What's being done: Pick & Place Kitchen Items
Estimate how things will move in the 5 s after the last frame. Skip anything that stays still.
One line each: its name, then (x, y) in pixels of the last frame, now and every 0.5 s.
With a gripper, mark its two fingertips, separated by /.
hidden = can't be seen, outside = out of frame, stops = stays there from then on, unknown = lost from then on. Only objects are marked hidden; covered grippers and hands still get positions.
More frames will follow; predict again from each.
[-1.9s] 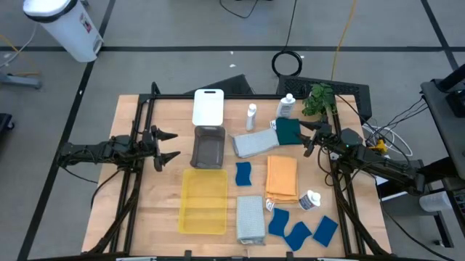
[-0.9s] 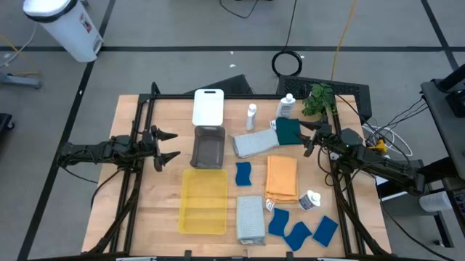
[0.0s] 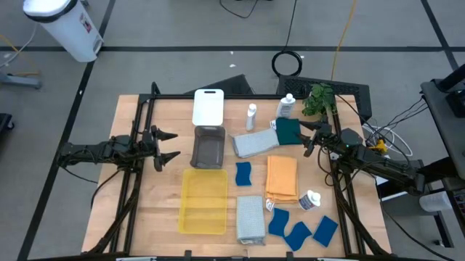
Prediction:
dark green scouring pad: (288, 131) (288, 131) (288, 131) (288, 131) (287, 132) (284, 134) (283, 134) (282, 130) (278, 143) (273, 160) (268, 174)
robot's left gripper: (178, 136)/(181, 152) (178, 136)/(181, 152) (178, 136)/(181, 152) (178, 136)/(181, 152) (178, 136)/(181, 152) (178, 136)/(181, 152) (178, 136)/(181, 152) (178, 136)/(181, 152) (178, 136)/(181, 152) (178, 135)/(181, 151) (173, 126)/(173, 141)
robot's right gripper: (293, 133)/(297, 125) (297, 126)/(300, 120) (292, 130)/(299, 126) (291, 134)/(303, 132) (286, 135)/(296, 133) (288, 135)/(293, 133) (289, 134)/(291, 133) (289, 127)/(289, 127) (289, 130)/(289, 130) (283, 150)/(283, 150) (273, 171)/(273, 171)

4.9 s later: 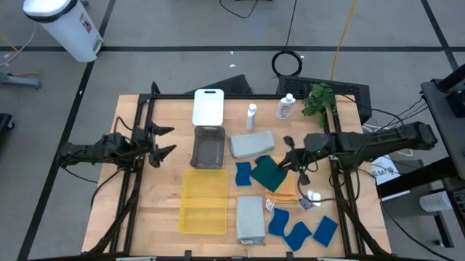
dark green scouring pad: (269, 173) (266, 175) (265, 176) (265, 176) (265, 176) (263, 173) (261, 170) (258, 164) (253, 157) (247, 150) (245, 153)
robot's left gripper: (174, 128)/(176, 144) (177, 127)/(177, 137) (184, 125)/(189, 131) (219, 133)/(220, 148) (259, 153)/(257, 169) (265, 160)/(261, 174) (265, 161)/(262, 173) (265, 163)/(265, 164) (253, 148)/(253, 149) (241, 144)/(241, 145) (241, 149)/(241, 149)
robot's right gripper: (275, 169)/(275, 169) (271, 172)/(271, 172) (271, 172)/(271, 172) (270, 172)/(270, 172) (271, 172)/(271, 172) (269, 170)/(269, 170) (267, 165)/(267, 165) (267, 165)/(267, 165) (276, 152)/(278, 143) (268, 150)/(272, 134) (258, 159)/(258, 142)

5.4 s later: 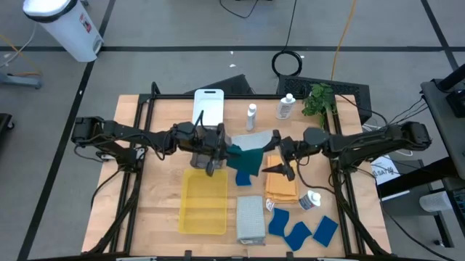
dark green scouring pad: (245, 159) (246, 156) (246, 154) (244, 157) (240, 165) (238, 167) (238, 167) (235, 168) (220, 174) (208, 190) (209, 185)
robot's left gripper: (241, 153)/(240, 153) (241, 146)/(241, 146) (241, 146)/(241, 147) (234, 140)/(234, 148) (237, 139)/(236, 151) (239, 149)/(238, 158) (239, 159)/(237, 168) (240, 164)/(239, 166) (215, 169)/(215, 170) (206, 192)/(206, 192) (211, 185)/(211, 186)
robot's right gripper: (261, 169)/(257, 153) (250, 159)/(249, 143) (251, 160)/(251, 158) (251, 160)/(251, 160) (246, 167)/(246, 167) (244, 168)/(244, 168) (244, 168)/(244, 168) (244, 168)/(244, 168) (253, 167)/(252, 164) stops

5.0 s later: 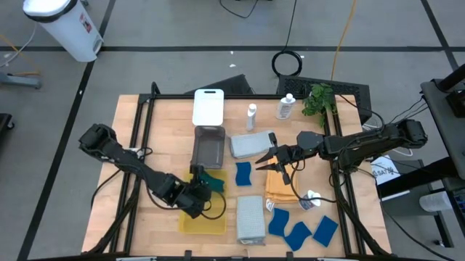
dark green scouring pad: (209, 185) (206, 186) (207, 190) (208, 196) (207, 203) (205, 211) stops
robot's left gripper: (211, 185)/(211, 186) (209, 186)/(209, 188) (209, 192)/(209, 194) (210, 192)/(210, 201) (207, 203)/(206, 218) (211, 188)/(209, 203) (201, 154)/(201, 168) (198, 145)/(199, 158) stops
robot's right gripper: (256, 167)/(255, 164) (256, 167)/(255, 164) (256, 167)/(255, 164) (256, 168)/(255, 164) (256, 168)/(255, 164) (258, 168)/(257, 165) (269, 166)/(268, 163) (275, 166)/(274, 162) (279, 162)/(281, 151) (283, 171)/(284, 163) (284, 167)/(284, 165)

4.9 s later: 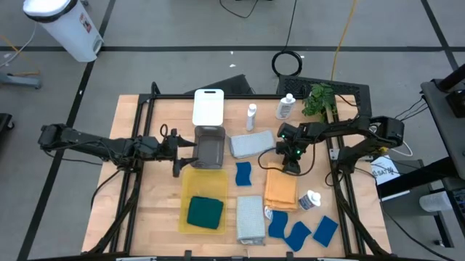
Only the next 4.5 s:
folded orange cloth: (281, 186) (280, 175) (275, 173) (270, 170) (265, 167) (264, 167) (264, 167) (257, 161) (235, 180) (211, 209)
robot's left gripper: (198, 145)/(199, 158) (198, 144)/(200, 156) (201, 138)/(204, 149) (231, 136)/(234, 149) (267, 145)/(269, 159) (268, 145)/(271, 158) (268, 149)/(270, 157) (260, 151)/(260, 152) (229, 163)/(229, 164) (207, 211)/(207, 212)
robot's right gripper: (284, 168)/(284, 165) (284, 157)/(284, 157) (282, 150)/(282, 150) (273, 155)/(273, 155) (272, 154)/(272, 154) (271, 154)/(271, 154) (271, 154)/(271, 154) (273, 151)/(273, 149) (282, 147)/(282, 146) (282, 147)/(282, 146)

